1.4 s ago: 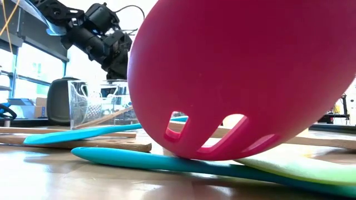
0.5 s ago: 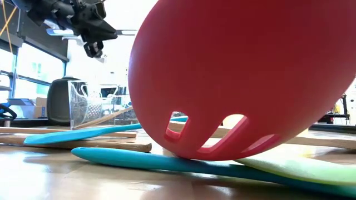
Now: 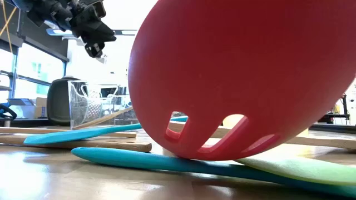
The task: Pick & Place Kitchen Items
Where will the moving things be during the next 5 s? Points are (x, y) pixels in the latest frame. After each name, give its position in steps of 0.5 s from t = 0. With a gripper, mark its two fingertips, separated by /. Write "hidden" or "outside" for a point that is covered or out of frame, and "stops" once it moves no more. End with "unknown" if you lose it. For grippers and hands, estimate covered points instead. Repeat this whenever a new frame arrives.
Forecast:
left gripper: (114, 33)/(116, 39) (113, 26)/(118, 36) (112, 20)/(120, 34) (102, 13)/(105, 36) (88, 6)/(78, 42) (63, 19)/(37, 55) (12, 51)/(6, 65) (0, 74)/(0, 80) (0, 93)/(0, 97) (0, 104)/(0, 107) (0, 112)/(0, 115)

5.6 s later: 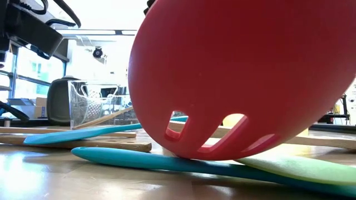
grey spatula with wooden handle: (47, 132) (47, 132) (46, 130) (45, 128) (44, 125) (44, 116) (54, 88) (78, 49) (103, 31) (125, 24) (139, 20)
flat wooden spatula: (64, 142) (64, 142) (65, 142) (66, 142) (69, 142) stops
left gripper: (0, 117)/(0, 119) (0, 123)/(0, 126) (0, 130)/(0, 132) (0, 133)/(0, 135) (0, 130)/(0, 132) (0, 120)/(0, 121) (0, 87)/(0, 89) (61, 52)/(59, 55) (110, 32)/(107, 35) (133, 21)/(130, 25) (143, 18)/(138, 23)

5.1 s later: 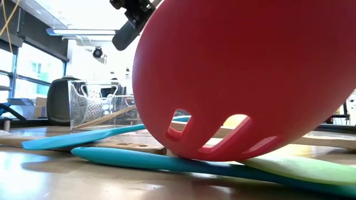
left gripper: (144, 19)/(139, 24) (144, 20)/(139, 25) (144, 20)/(139, 25) (144, 20)/(139, 25) (144, 20)/(139, 25) (147, 18)/(140, 28) (151, 16)/(142, 32) (143, 19)/(140, 35) (139, 22)/(138, 39) stops

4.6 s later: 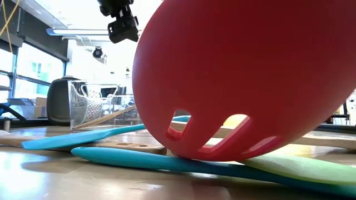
left gripper: (138, 23)/(137, 41) (137, 23)/(137, 41) (138, 23)/(137, 41) (138, 23)/(137, 41) (138, 24)/(137, 42) (138, 24)/(137, 43) (137, 25)/(137, 44) (137, 26)/(136, 44) (137, 26)/(136, 45) (135, 33)/(135, 49) (131, 50)/(132, 58)

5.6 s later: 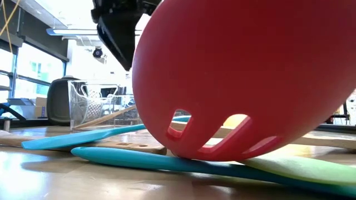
teal silicone spatula: (103, 133) (103, 133) (103, 133) (103, 133) (103, 133) (104, 131) (105, 128) (111, 117) (120, 103) hidden hidden
flat wooden spatula: (71, 144) (71, 144) (71, 144) (71, 144) (71, 144) (69, 142) (65, 139) (63, 137) stops
left gripper: (127, 70)/(130, 68) (131, 80)/(143, 76) (129, 88)/(146, 86) (132, 113)/(151, 112) (133, 136)/(147, 136) (133, 139)/(144, 140) (134, 138)/(142, 139) (139, 127)/(144, 127) (144, 110)/(149, 111) outside outside

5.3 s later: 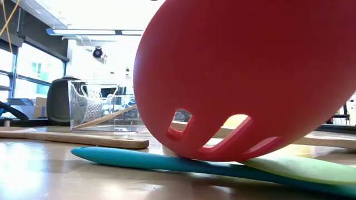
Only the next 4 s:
left gripper: outside outside outside outside outside (146, 23)/(148, 20) (116, 61)/(120, 54) (102, 68)/(107, 60) (91, 74)/(96, 66)

